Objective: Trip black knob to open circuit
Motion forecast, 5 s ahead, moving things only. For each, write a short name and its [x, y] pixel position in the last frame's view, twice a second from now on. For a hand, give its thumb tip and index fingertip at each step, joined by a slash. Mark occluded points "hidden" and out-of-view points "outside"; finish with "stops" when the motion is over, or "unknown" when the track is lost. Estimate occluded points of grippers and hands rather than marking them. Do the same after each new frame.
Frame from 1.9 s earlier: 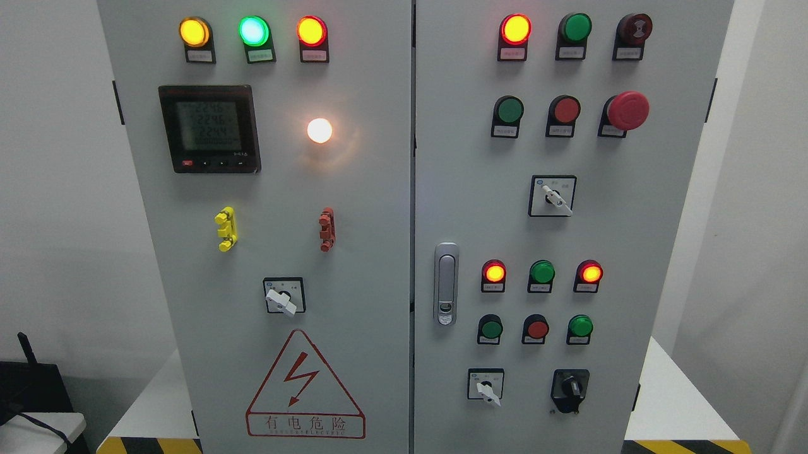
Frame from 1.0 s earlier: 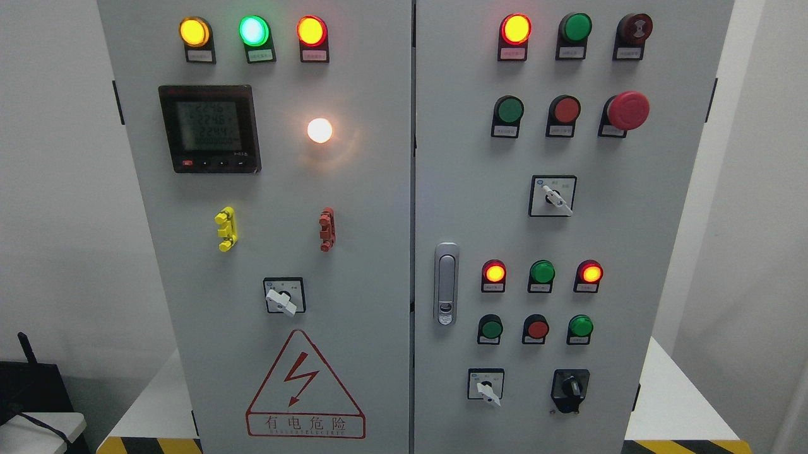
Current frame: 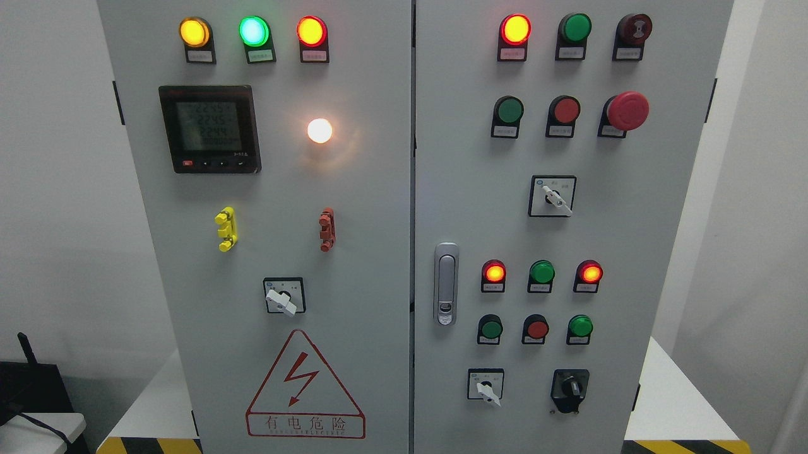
robot's right hand: outside outside outside outside outside outside outside outside outside outside [587, 449]

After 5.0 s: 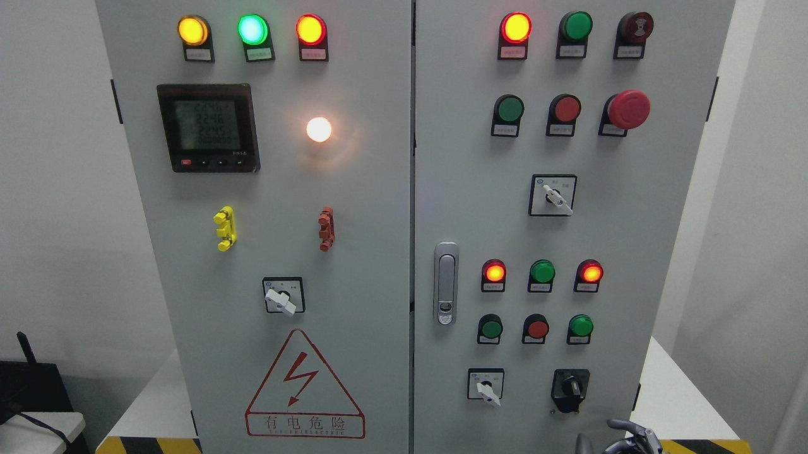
grey robot hand: [581, 436]/[609, 422] [561, 423]/[588, 412] [555, 414]/[582, 409] [555, 411]/[581, 406] [558, 410]/[583, 404] [560, 406]/[583, 401] [562, 404]/[583, 400] stops

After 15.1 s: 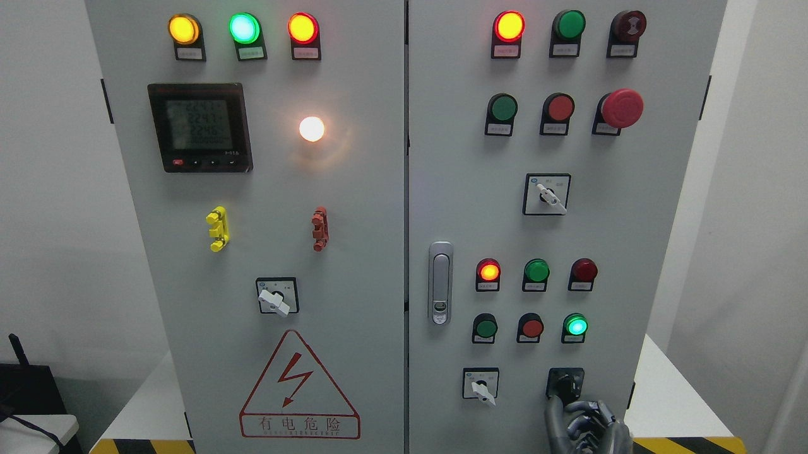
grey robot hand: [555, 397]/[567, 406] [555, 398]/[569, 404] [555, 398]/[572, 401] [558, 397]/[576, 399] [558, 397]/[576, 399] [557, 399]/[575, 397] [559, 400]/[577, 397] [566, 412]/[582, 398] [577, 435]/[596, 414] [583, 452]/[602, 431] [586, 453]/[605, 444]

